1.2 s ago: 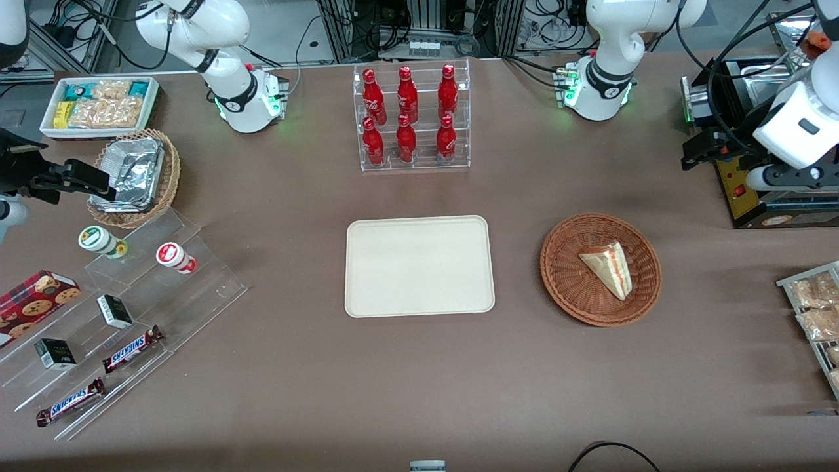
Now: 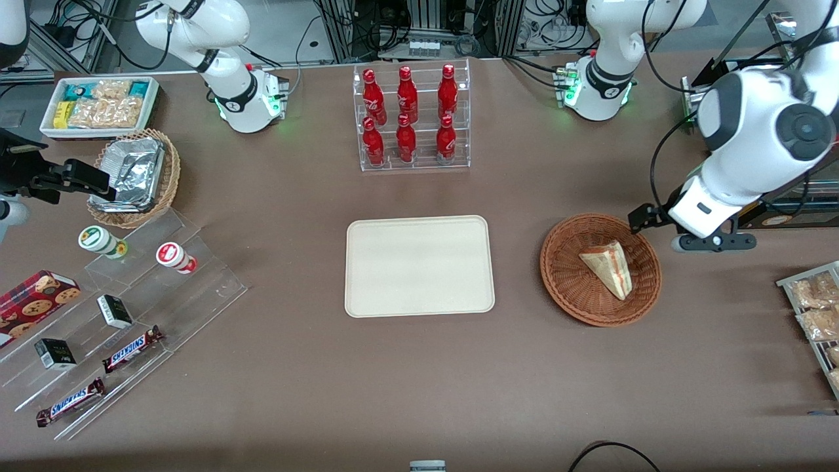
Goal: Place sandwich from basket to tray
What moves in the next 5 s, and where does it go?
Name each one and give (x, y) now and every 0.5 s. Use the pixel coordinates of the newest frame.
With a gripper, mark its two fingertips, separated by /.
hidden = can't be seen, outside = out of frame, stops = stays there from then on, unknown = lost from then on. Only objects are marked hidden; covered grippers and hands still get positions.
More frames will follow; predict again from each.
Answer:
triangular sandwich: (608, 269) (608, 269) (608, 269) (608, 269) (608, 269) (608, 269) (607, 265) (565, 269) (496, 277) (452, 276) (421, 271)
gripper: (634, 229)/(676, 228) (625, 250)/(662, 242) (624, 264)/(651, 242) (610, 271)/(630, 244) (605, 269)/(625, 243) (600, 267)/(618, 243) (608, 254)/(616, 245) (569, 255)/(574, 251) (489, 256)/(495, 254) (441, 262)/(447, 261) (417, 252)/(423, 251)

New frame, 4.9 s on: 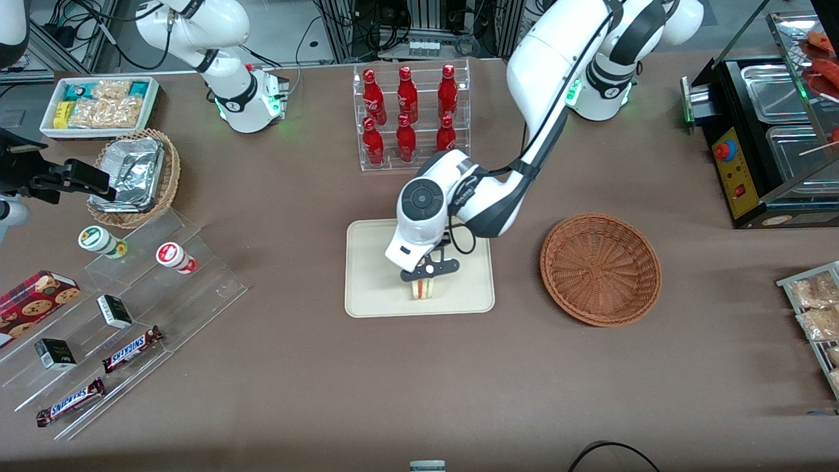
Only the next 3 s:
gripper: (419, 254)/(425, 252) (413, 248)/(418, 246) (401, 251)/(423, 246) (402, 255)/(438, 244) (464, 265)/(502, 251) (539, 254)/(581, 245) (603, 225)/(649, 222)

